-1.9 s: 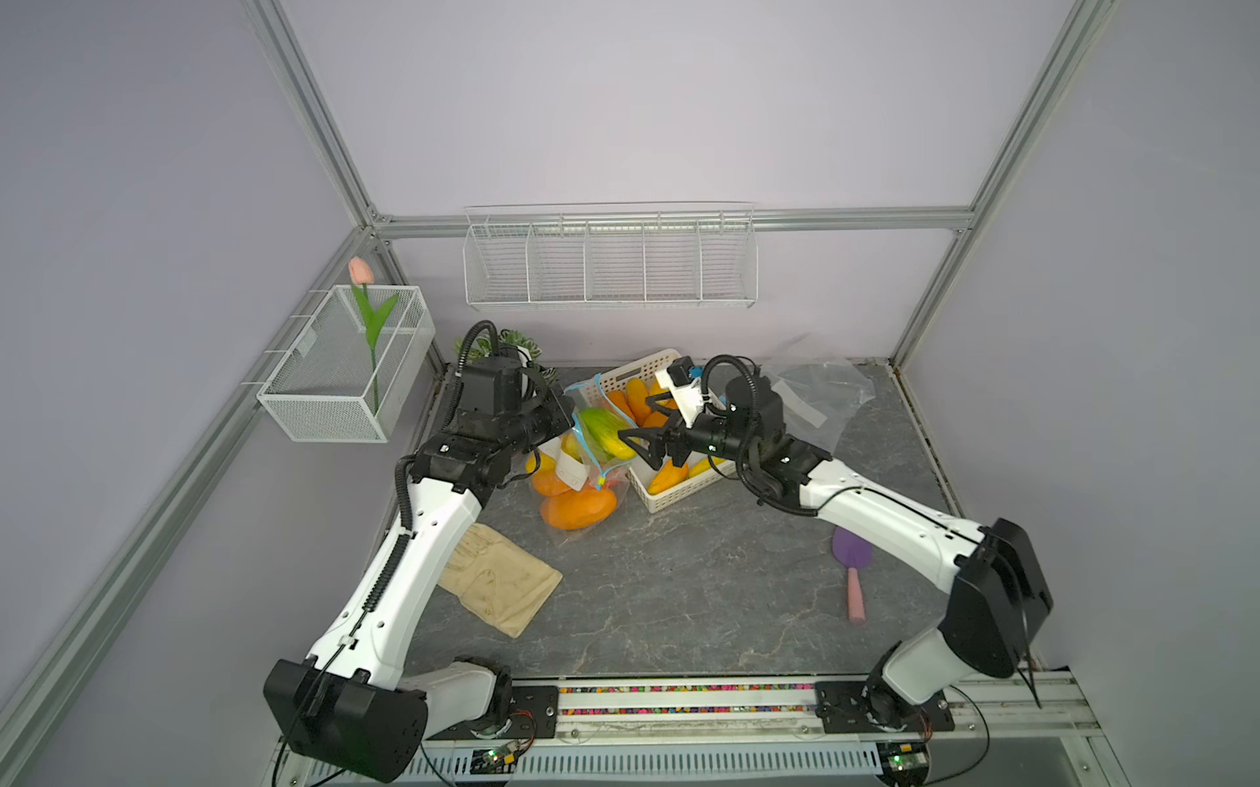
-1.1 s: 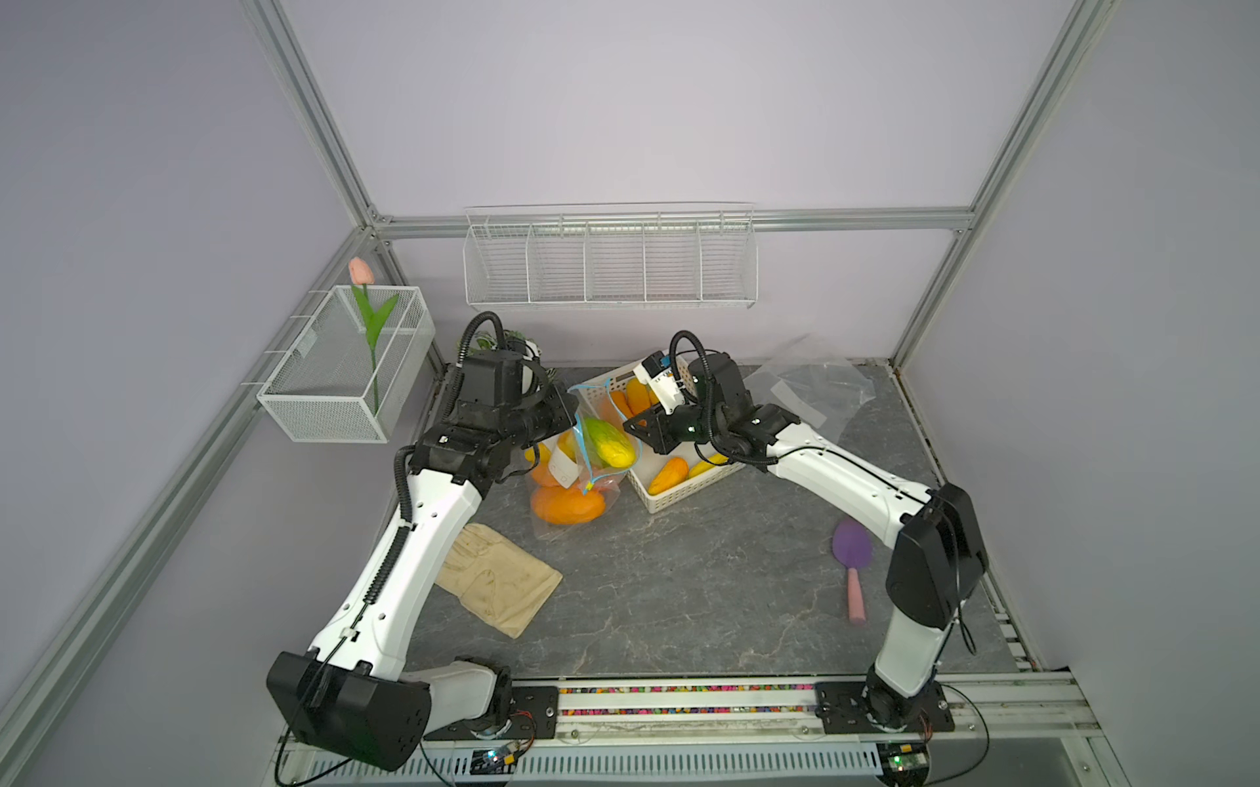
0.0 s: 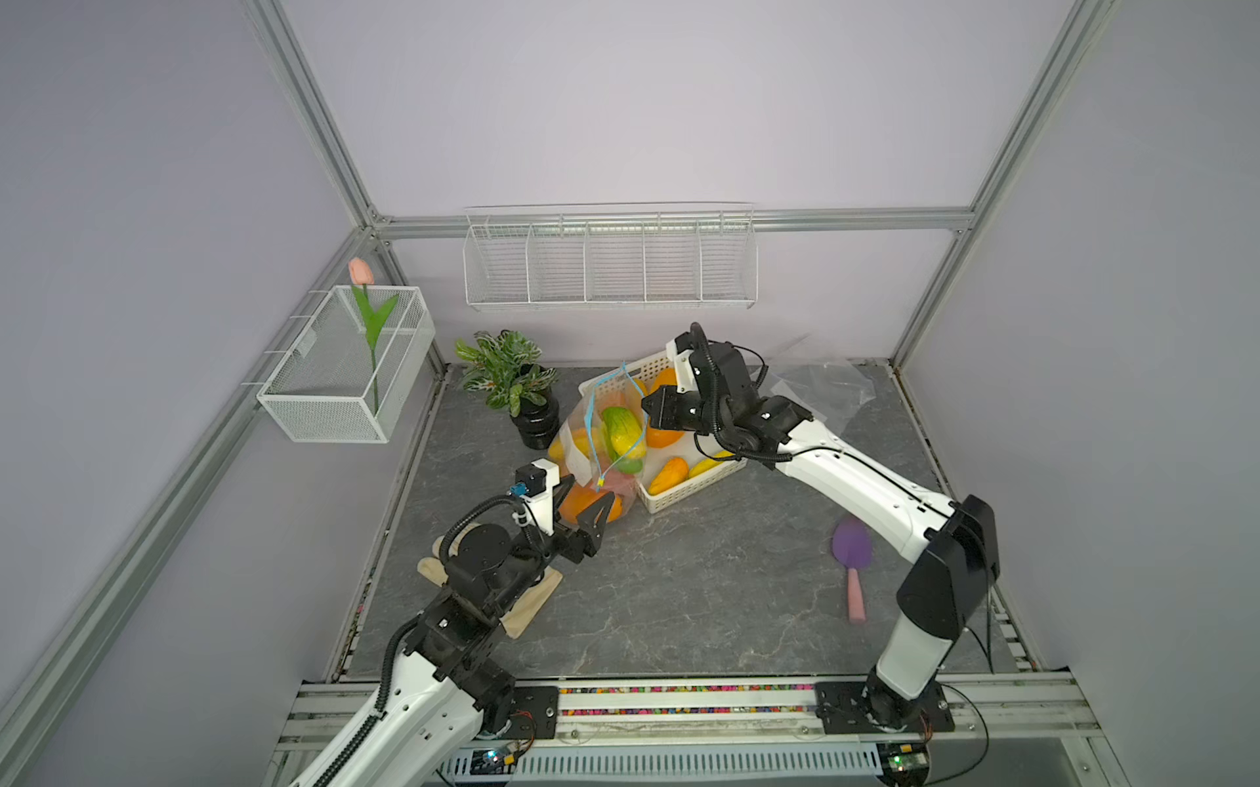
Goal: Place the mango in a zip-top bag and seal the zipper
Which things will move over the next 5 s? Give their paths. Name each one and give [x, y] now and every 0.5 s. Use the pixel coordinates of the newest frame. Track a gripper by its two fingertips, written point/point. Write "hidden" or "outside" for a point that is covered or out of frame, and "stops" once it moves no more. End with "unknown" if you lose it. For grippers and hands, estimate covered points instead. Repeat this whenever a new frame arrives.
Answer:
green-yellow mango: [622, 431] [626, 431] [642, 456] [644, 464] [643, 462] [642, 458] [642, 458] [642, 458] [642, 458] [637, 457] [620, 458]
large orange mango: [591, 504] [596, 500] [585, 490] [566, 493] [561, 496] [561, 496] [561, 494] [561, 493] [561, 492] [566, 493] [579, 517]
large orange mango: [585, 464] [589, 464] [575, 462] [565, 465] [565, 468] [565, 468] [565, 468] [565, 468] [565, 466] [569, 470] [599, 496]
robot's left gripper: [574, 477]/[611, 494] [585, 477]/[614, 487] [599, 468]/[600, 468] [602, 476]/[618, 486] [625, 510]/[640, 523] [611, 480]/[628, 492] [602, 476]/[621, 488] [599, 477]/[617, 488] [620, 475]/[625, 478] [616, 461]/[617, 462] [591, 442]/[592, 443]
robot's right gripper: [643, 402]/[644, 402] [647, 399]/[649, 400] [655, 394]/[658, 395] [683, 415]/[705, 409] [706, 414]/[728, 408] [708, 422]/[728, 413] [708, 422]/[727, 413] [707, 426]/[725, 416] [708, 429]/[724, 418] [704, 436]/[719, 414] [656, 443]/[658, 397]

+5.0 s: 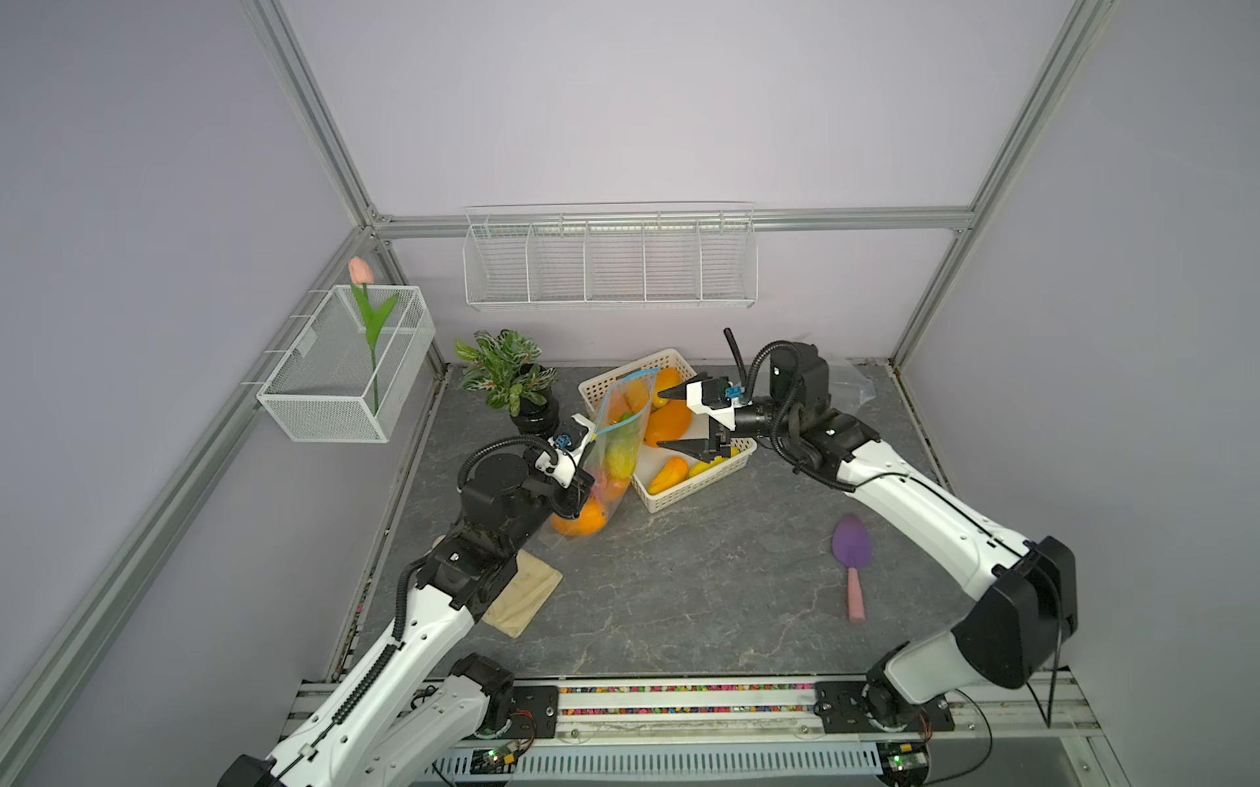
clear zip-top bag with blue zipper: [606, 451] [607, 465] [608, 479] [608, 494] [608, 494] [608, 493] [607, 485] [603, 460] [563, 462] [528, 469] [496, 475]
green-yellow mango: [620, 458] [628, 466] [636, 474] [644, 482] [645, 482] [646, 481] [642, 476] [624, 465] [581, 464] [544, 475] [511, 489]
large orange mango: [579, 517] [580, 522] [581, 527] [583, 531] [585, 532] [586, 533] [580, 529] [556, 508] [529, 523] [517, 535] [509, 545]
large orange mango: [598, 496] [606, 503] [614, 510] [622, 517] [624, 519] [626, 519] [620, 516] [597, 499] [566, 507] [549, 511] [538, 514]
robot's left gripper: [591, 442]/[592, 443] [619, 444]/[620, 445] [629, 446]/[629, 447] [619, 440]/[620, 441] [618, 439]/[619, 440] [619, 438]/[620, 439] [601, 432]/[602, 433] [556, 415]/[557, 415] [517, 419]/[519, 420] [427, 470]/[429, 468] [413, 491]/[414, 490]
robot's right gripper: [657, 443]/[658, 397] [643, 455]/[636, 408] [622, 448]/[618, 430] [622, 442]/[621, 433] [623, 452]/[617, 423] [617, 441]/[615, 433] [637, 419]/[636, 413] [680, 404]/[682, 400] [676, 405]/[685, 379] [680, 409]/[694, 377] [692, 410]/[714, 384]

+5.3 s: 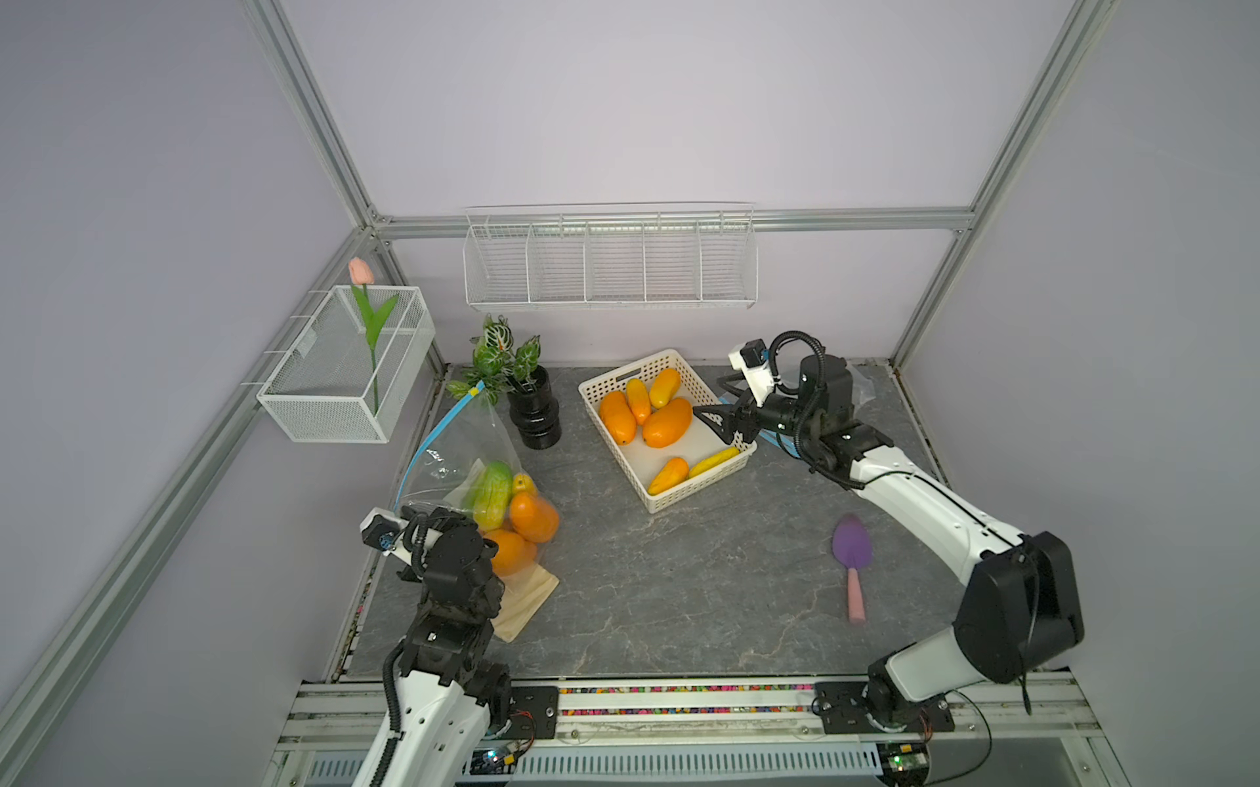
clear zip-top bag with blue zipper: [476, 478] [459, 490] [440, 505] stops
clear zip-top bag with blue zipper: [803, 403] [803, 403] [803, 403] [803, 403] [803, 403] [809, 401] [809, 401] [809, 401] [822, 389] [826, 372] [769, 382]
green-yellow mango: [490, 498] hidden hidden [419, 517] stops
large orange mango: [532, 515] [529, 513] [513, 504] [501, 502] stops
robot's left gripper: [406, 510]/[407, 509] [406, 498]/[425, 473] [394, 463]/[441, 417] [528, 410]/[581, 394] [577, 411]/[625, 402] [581, 414]/[627, 406] [581, 414]/[628, 407] [582, 416]/[628, 409] [603, 405]/[646, 400] [647, 399]/[683, 397] [708, 385]/[743, 385]
robot's right gripper: [694, 409]/[717, 383] [698, 407]/[722, 383] [709, 404]/[737, 387] [756, 419]/[790, 419] [773, 446]/[810, 430] [779, 434]/[797, 425] [773, 448]/[801, 430] [783, 438]/[792, 432] [815, 408]/[817, 408] [797, 380]/[799, 380] [754, 394]/[755, 393]

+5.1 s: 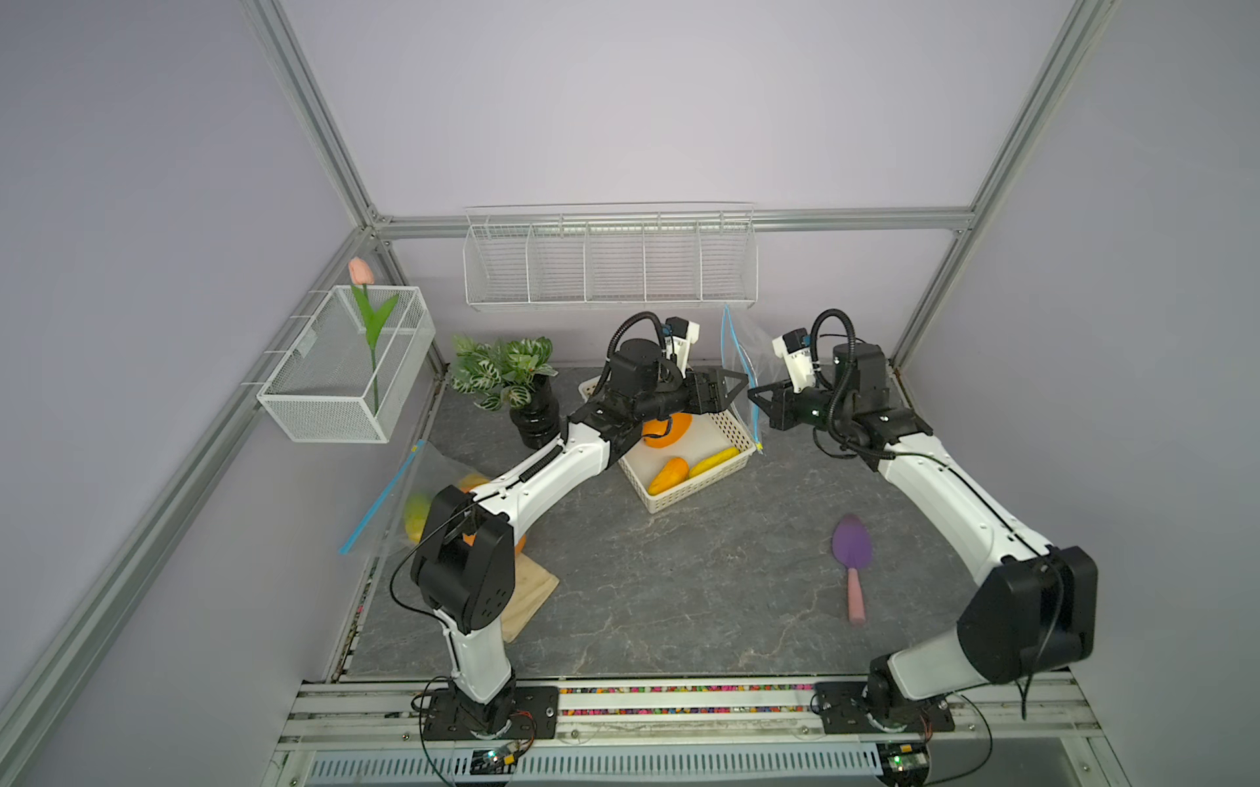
clear zip-top bag with blue zipper: [758, 384] [672, 373] [596, 386] [616, 415] [587, 445] [591, 452] [593, 453] [595, 446] stops
plump orange mango: [667, 423] [667, 423] [667, 423] [667, 423] [667, 423] [667, 423] [667, 423] [665, 423] [666, 424] [666, 420] [659, 378]
robot's left gripper: [717, 379]/[748, 380] [692, 365]/[693, 365] [580, 382]/[581, 382] [600, 416]/[602, 416] [566, 413]/[567, 413] [603, 428]/[605, 428] [602, 429]/[603, 429] [601, 427]/[603, 427] [607, 428]/[608, 428] [606, 428]/[607, 428] [605, 411]/[606, 411]
robot's right gripper: [749, 394]/[750, 393] [718, 381]/[719, 381] [621, 397]/[622, 397] [650, 424]/[650, 423] [628, 465]/[628, 465] [664, 434]/[682, 433] [672, 415]/[701, 428] [663, 414]/[693, 431] [658, 410]/[689, 428] [663, 411]/[685, 422] [657, 373]/[672, 371]

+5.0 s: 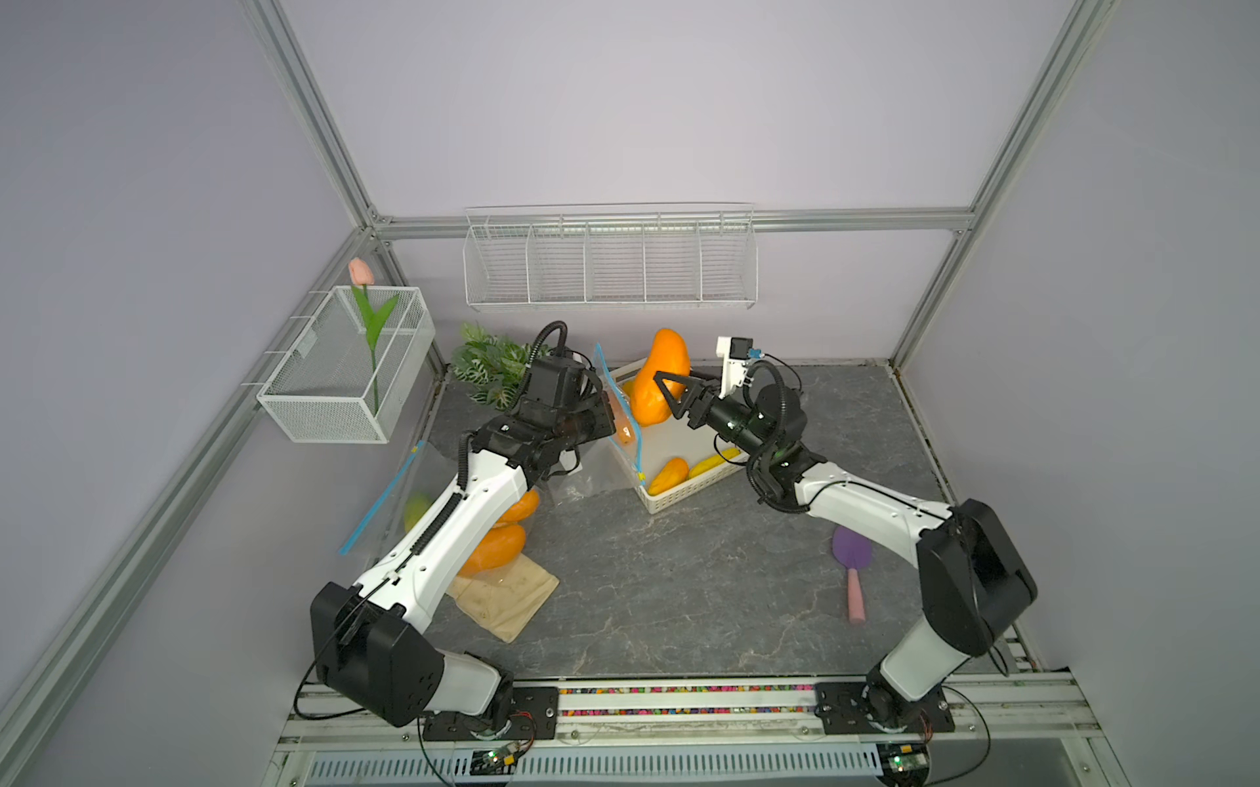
plump orange mango: [659, 378] [629, 387] [605, 417] [577, 479] [573, 482] [572, 483] [571, 484] [571, 484] [570, 484] [575, 486] [582, 488]
long orange mango: [618, 417] [618, 417] [618, 417] [618, 417] [618, 417] [620, 415] [633, 393] [635, 365] [598, 398] [607, 439] [628, 445]
robot's left gripper: [605, 411]/[606, 411] [601, 406]/[602, 406] [592, 404]/[593, 404] [572, 407]/[573, 406] [568, 414]/[569, 413] [562, 416]/[563, 415] [562, 416]/[563, 416] [567, 413]/[568, 412] [556, 414]/[557, 414] [569, 412]/[570, 411] [605, 422]/[606, 422]
robot's right gripper: [657, 373]/[672, 371] [625, 387]/[641, 381] [600, 396]/[623, 381] [656, 354]/[682, 352] [626, 419]/[653, 420] [610, 429]/[637, 431] [630, 430]/[648, 431] [626, 384]/[641, 376] [595, 433]/[610, 423] [623, 479]/[636, 462] [642, 481]/[659, 467]

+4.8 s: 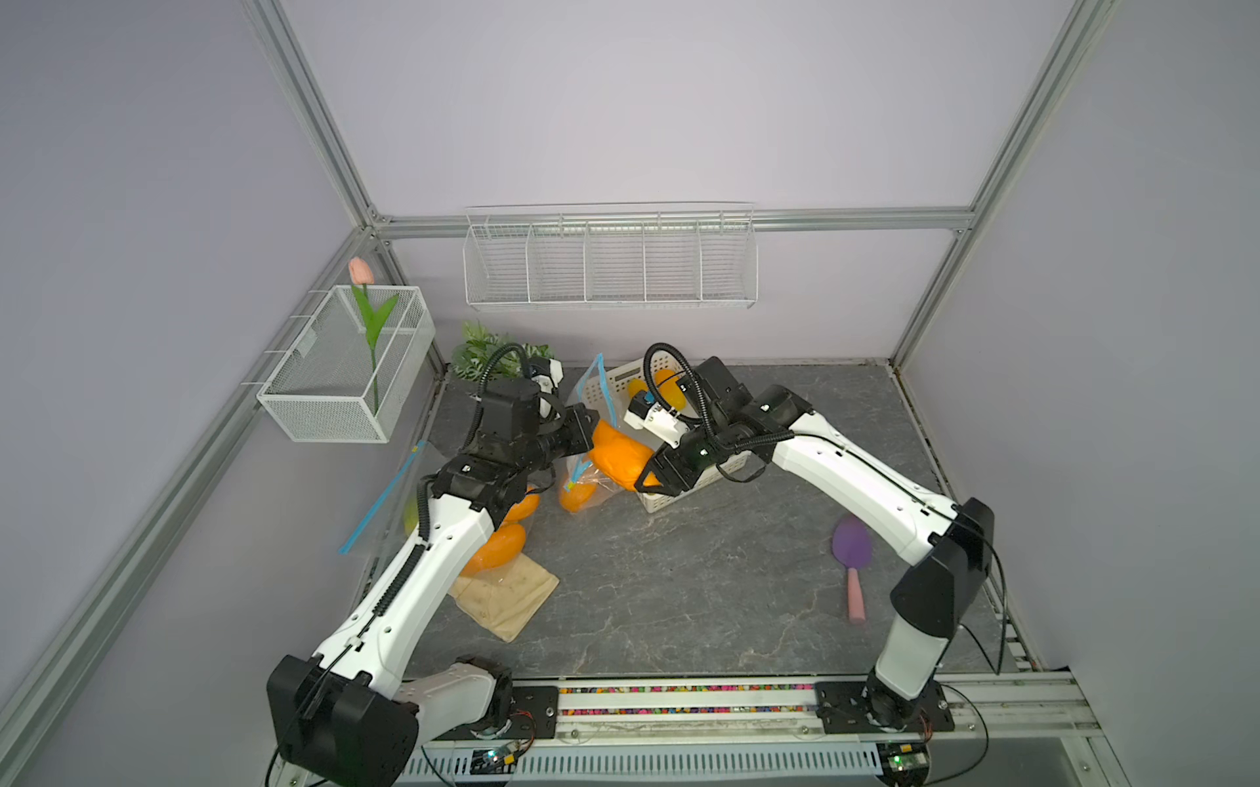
long orange mango: [622, 456] [636, 427] [618, 441] [600, 456] [587, 473] [587, 473] [587, 472] stops
small yellow-orange mango: hidden [667, 474] [667, 474] [667, 474] [667, 474] [665, 477] [661, 477] [665, 455] [670, 402] [639, 379] [604, 392]
robot's left gripper: [597, 416]/[598, 416] [605, 426]/[606, 426] [610, 427]/[611, 427] [585, 424]/[586, 424] [563, 424]/[564, 424] [564, 423]/[565, 423] [561, 425]/[562, 424] [563, 424]/[564, 424] [573, 420]/[573, 420] [577, 417]/[578, 417] [577, 411]/[578, 410]
robot's right gripper: [638, 487]/[652, 470] [644, 456]/[664, 451] [613, 441]/[642, 441] [651, 412]/[684, 413] [667, 437]/[705, 438] [654, 471]/[688, 469] [646, 471]/[673, 470] [652, 461]/[667, 459] [677, 368]/[692, 366] [638, 368]/[649, 361] [597, 399]/[607, 392]

